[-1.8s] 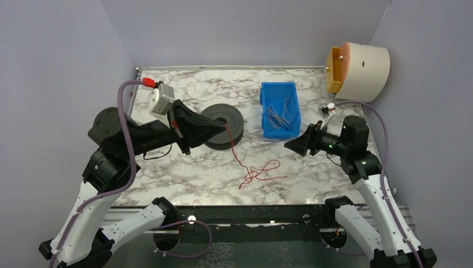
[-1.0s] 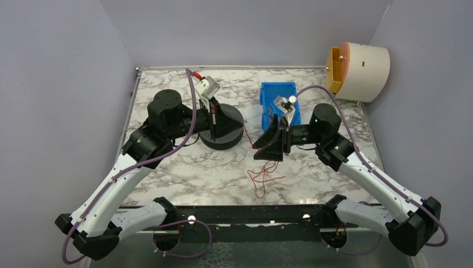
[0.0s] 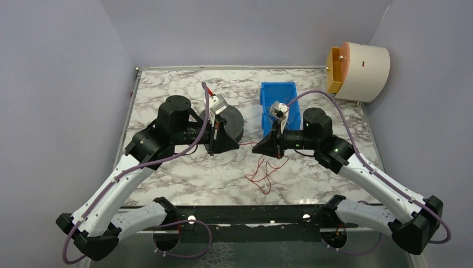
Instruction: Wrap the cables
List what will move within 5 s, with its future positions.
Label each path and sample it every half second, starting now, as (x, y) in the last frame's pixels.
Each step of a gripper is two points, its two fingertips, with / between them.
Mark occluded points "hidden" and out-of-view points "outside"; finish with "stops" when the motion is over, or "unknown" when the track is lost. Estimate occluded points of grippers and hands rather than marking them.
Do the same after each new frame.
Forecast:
thin red cable: (264, 169) (262, 169) (262, 170) (264, 169) (267, 169) (269, 171) (270, 173) stops
robot's left gripper: (240, 146)/(240, 146) (238, 148)/(238, 148) (237, 149)/(237, 149) (220, 127)/(230, 137) (213, 121)/(227, 130) (215, 126)/(231, 134) (222, 132)/(236, 143) (231, 131)/(241, 143) (236, 129)/(243, 138) (234, 126)/(238, 132) (232, 124)/(234, 127)
robot's right gripper: (253, 148)/(253, 148) (255, 161)/(256, 157) (258, 153)/(258, 153) (264, 149)/(264, 149) (269, 146)/(269, 146) (281, 141)/(281, 141) (292, 146)/(292, 146) (301, 151)/(301, 151) (300, 153)/(300, 153) stops

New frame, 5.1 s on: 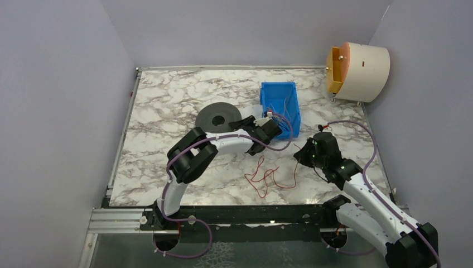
black spool: (219, 122) (225, 117) (230, 122) (224, 144) (232, 152) (236, 150) (239, 151) (238, 153) (236, 155) (234, 157) (234, 158)
thin red cable: (271, 176) (271, 175) (270, 172) (268, 170) (265, 168) (263, 169) (262, 169) stops
robot's left gripper: (232, 123)/(234, 126) (231, 112)/(231, 112) (228, 114)/(228, 114) (223, 134)/(223, 134) (230, 142)/(230, 142) (235, 140)/(235, 140) (235, 141)/(236, 142) (231, 139)/(237, 144) (231, 137)/(239, 146) (228, 138)/(238, 153) (222, 139)/(233, 150)
robot's right gripper: (296, 155)/(296, 155) (296, 153)/(296, 153) (290, 142)/(290, 142) (278, 138)/(278, 138) (269, 142)/(269, 142) (264, 146)/(264, 146) (261, 145)/(261, 145) (259, 142)/(259, 142) (259, 146)/(259, 146) (250, 150)/(250, 150) (247, 151)/(247, 151)

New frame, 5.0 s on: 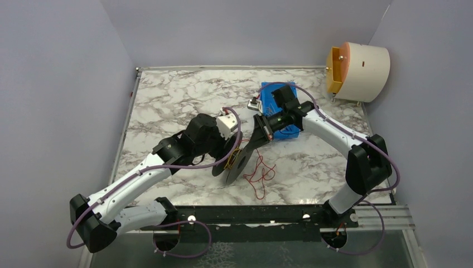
black spool: (234, 158) (231, 164) (229, 164) (227, 164) (228, 160) (229, 148) (230, 138) (230, 129) (230, 126) (229, 124) (227, 115)
thin red cable: (259, 170) (258, 170) (258, 170) (258, 170) (257, 168) (254, 163) (249, 160) (246, 159) (245, 158) (243, 158) (239, 159)
robot's left gripper: (222, 139)/(233, 150) (225, 143)/(232, 150) (229, 148)/(230, 148) (230, 148)/(230, 148) (230, 144)/(230, 144) (228, 137)/(228, 137) (229, 123)/(229, 123) (224, 112)/(224, 112) (223, 109)/(223, 109) (222, 108)/(222, 108) (217, 99)/(217, 99)
robot's right gripper: (247, 151)/(247, 151) (244, 148)/(244, 148) (243, 149)/(243, 149) (243, 149)/(243, 149) (248, 145)/(248, 145) (261, 148)/(266, 147) (261, 149)/(267, 148) (254, 156)/(258, 155) (252, 162)/(256, 159) (252, 169)/(253, 167) (248, 176)/(248, 176)

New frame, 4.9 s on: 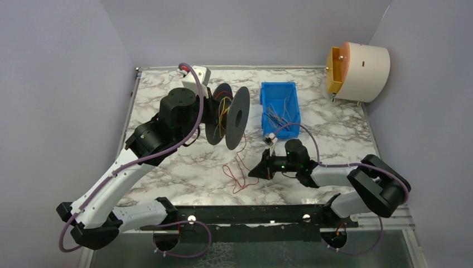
black spool: (228, 116) (226, 112) (223, 111) (222, 129) (221, 142) (223, 147) (228, 146) (231, 142) (233, 136) (228, 131) (227, 127)
thin red cable: (239, 158) (235, 160) (231, 162) (235, 156) (238, 146) (242, 139) (241, 139) (240, 143) (240, 135) (237, 143) (243, 139)
robot's left gripper: (218, 101)/(218, 101) (217, 95)/(217, 95) (215, 99)/(215, 99) (217, 115)/(217, 115) (216, 128)/(216, 128) (220, 134)/(220, 134) (221, 133)/(221, 133) (222, 128)/(222, 128) (219, 121)/(219, 121) (210, 115)/(210, 115) (209, 112)/(209, 112)
robot's right gripper: (249, 174)/(249, 174) (240, 178)/(240, 178) (230, 170)/(230, 170) (233, 144)/(233, 144) (245, 122)/(245, 122) (255, 107)/(255, 107) (251, 129)/(251, 129) (248, 140)/(251, 137) (247, 139)/(251, 135) (248, 142)/(253, 139) (247, 156)/(252, 151)

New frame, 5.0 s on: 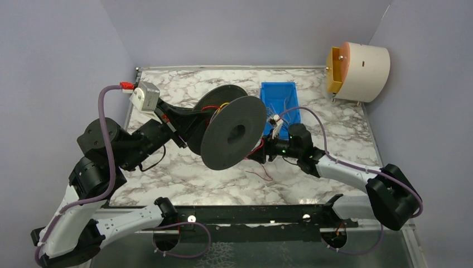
black spool: (227, 127) (234, 123) (235, 122) (234, 117) (232, 98) (227, 90) (221, 90) (221, 105) (223, 122) (222, 138) (225, 144)
thin red cable: (243, 138) (239, 133) (244, 134) (245, 132) (245, 135) (238, 140) (232, 142) (236, 137) (238, 126) (239, 122) (242, 127)
robot's left gripper: (209, 112)/(209, 112) (215, 108)/(215, 108) (217, 107)/(217, 107) (218, 103)/(218, 103) (217, 85)/(217, 85) (214, 72)/(214, 72) (211, 77)/(211, 77) (211, 94)/(211, 94) (218, 107)/(218, 107) (220, 121)/(220, 121) (223, 131)/(223, 131)
robot's right gripper: (247, 156)/(252, 151) (247, 165)/(251, 161) (248, 161)/(253, 158) (254, 160)/(254, 160) (252, 171)/(252, 171) (239, 187)/(239, 187) (233, 176)/(233, 176) (244, 147)/(244, 147) (250, 122)/(250, 122) (268, 90)/(268, 90) (279, 93)/(279, 93)

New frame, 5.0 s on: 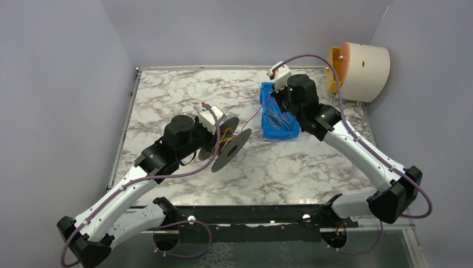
black spool: (225, 144) (229, 137) (233, 130) (240, 121) (240, 118) (240, 113) (238, 109) (238, 109) (239, 111) (238, 112) (235, 114)
thin red cable: (242, 127) (242, 131) (242, 135) (245, 127) (247, 126) (247, 122) (246, 118) (245, 117) (244, 113) stops
robot's left gripper: (223, 131)/(223, 131) (220, 119)/(220, 119) (223, 114)/(223, 114) (226, 105)/(226, 105) (226, 102)/(226, 102) (224, 100)/(224, 100) (223, 95)/(223, 95) (223, 95)/(223, 95) (225, 96)/(225, 96) stops
robot's right gripper: (279, 94)/(279, 94) (266, 129)/(266, 129) (254, 148)/(254, 148) (252, 151)/(253, 150) (253, 150)/(255, 147) (254, 149)/(258, 146) (255, 149)/(259, 147) (260, 151)/(265, 149) (264, 150)/(274, 145) (270, 140)/(285, 130) (278, 122)/(294, 114)

